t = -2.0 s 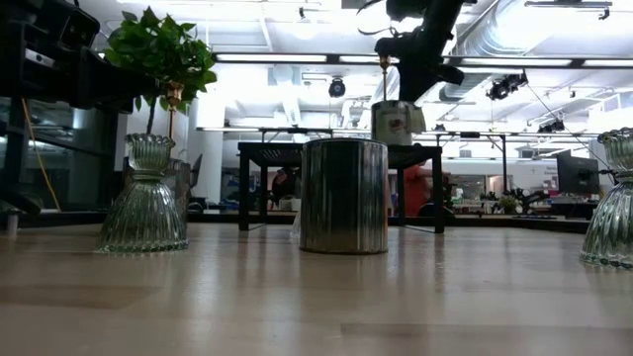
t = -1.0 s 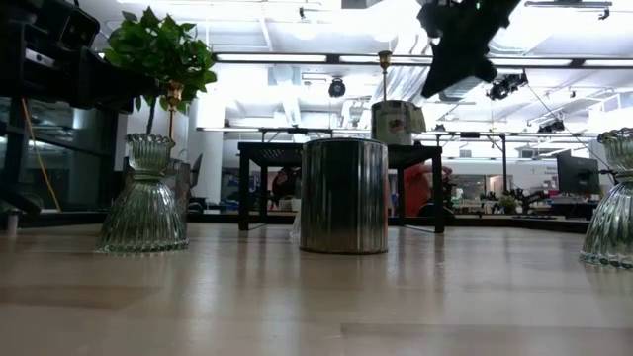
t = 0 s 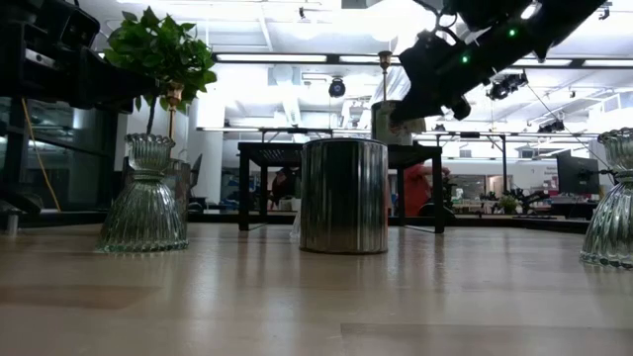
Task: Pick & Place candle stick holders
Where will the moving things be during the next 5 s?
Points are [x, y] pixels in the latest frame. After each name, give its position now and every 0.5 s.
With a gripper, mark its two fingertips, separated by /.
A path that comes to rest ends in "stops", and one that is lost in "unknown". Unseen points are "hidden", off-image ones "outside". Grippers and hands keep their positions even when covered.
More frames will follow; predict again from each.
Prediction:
robot's right gripper: [391, 119]/[391, 119] [388, 134]/[388, 134] [392, 138]/[392, 138] [384, 130]/[384, 130] [399, 107]/[400, 107] [422, 100]/[422, 100] [442, 94]/[442, 94] [443, 91]/[443, 91] [424, 95]/[424, 95] [402, 83]/[402, 83] [390, 108]/[400, 122]

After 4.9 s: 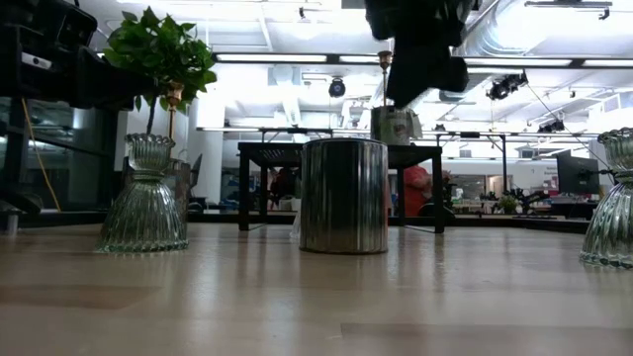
shiny metal can: [344, 196] [344, 196] [344, 196] [341, 196] [353, 197] [364, 196] [376, 196] [389, 196] [407, 197] [399, 169] [359, 109]
robot's right gripper: [392, 100]/[397, 109] [379, 138]/[403, 157] [375, 160]/[400, 175] [383, 168]/[406, 180] [394, 173]/[404, 179] [401, 177]/[406, 179] [407, 179]/[409, 180] [408, 178]/[408, 178] [415, 163]/[415, 163] [402, 134]/[402, 135] [367, 81]/[367, 81]

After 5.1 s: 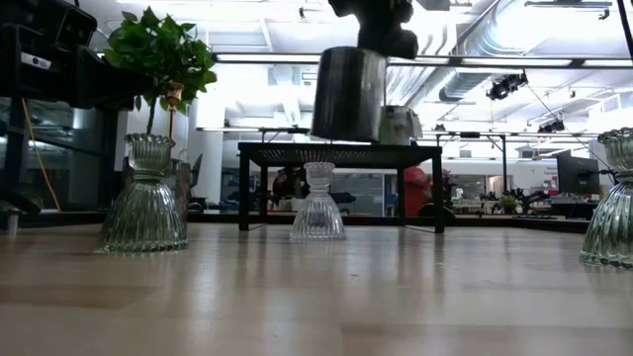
shiny metal can: [349, 95] [347, 104] [344, 113] [342, 121] [338, 123] [342, 124] [344, 124] stops
robot's right gripper: [360, 75]/[361, 75] [353, 86]/[353, 86] [356, 96]/[356, 96] [359, 100]/[360, 100] [354, 107]/[354, 107] [358, 111]/[358, 111] [362, 113]/[363, 113] [364, 113]/[365, 113] [362, 110]/[369, 111] [378, 77]/[384, 80] [421, 66]/[424, 71]

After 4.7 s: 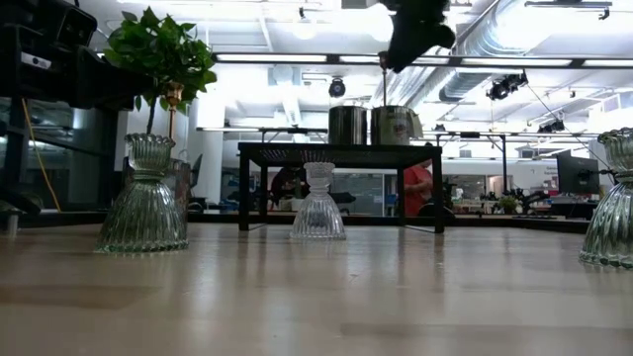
robot's left gripper: [154, 90]/[154, 90] [154, 90]/[154, 90] [154, 90]/[154, 90] [154, 90]/[154, 90] [154, 90]/[154, 90] [154, 90]/[154, 90] [154, 90]/[154, 90] [153, 82]/[153, 82] [151, 76]/[151, 76] [134, 97]/[125, 90] [116, 102]/[101, 93]
robot's right gripper: [391, 69]/[396, 72] [450, 72]/[449, 77] [470, 69]/[466, 76] [490, 71]/[481, 78] [494, 85]/[486, 91] [495, 95]/[487, 101] stops

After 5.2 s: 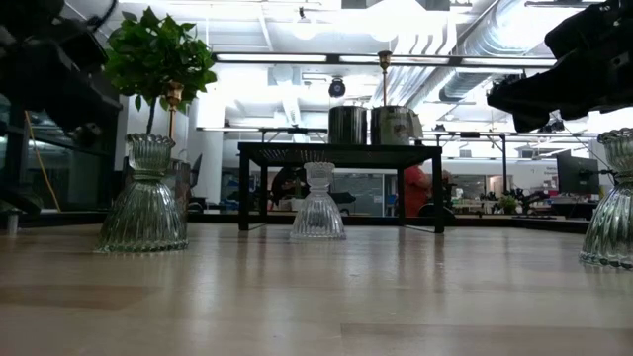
robot's left gripper: [109, 113]/[97, 99] [103, 71]/[90, 53] [18, 11]/outside outside outside outside outside outside outside outside outside

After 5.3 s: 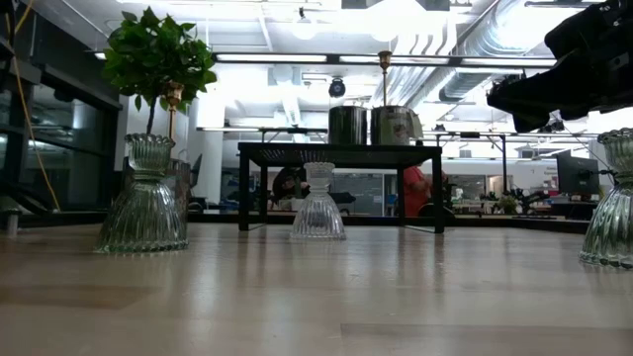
gold candlestick holder: hidden hidden [4, 218] [23, 151] [76, 81] [158, 75] [226, 71] [273, 69] [292, 84] [308, 97] [321, 99]
green ribbed glass candle holder: [144, 196] [144, 196] [144, 196] [144, 196] [148, 196] [155, 196] stops
robot's left gripper: outside outside outside outside outside [173, 1]/outside [228, 22]/[228, 21] [273, 43]/[273, 43] [287, 75]/[287, 75] [302, 89]/[302, 89] [324, 89]/[325, 89]

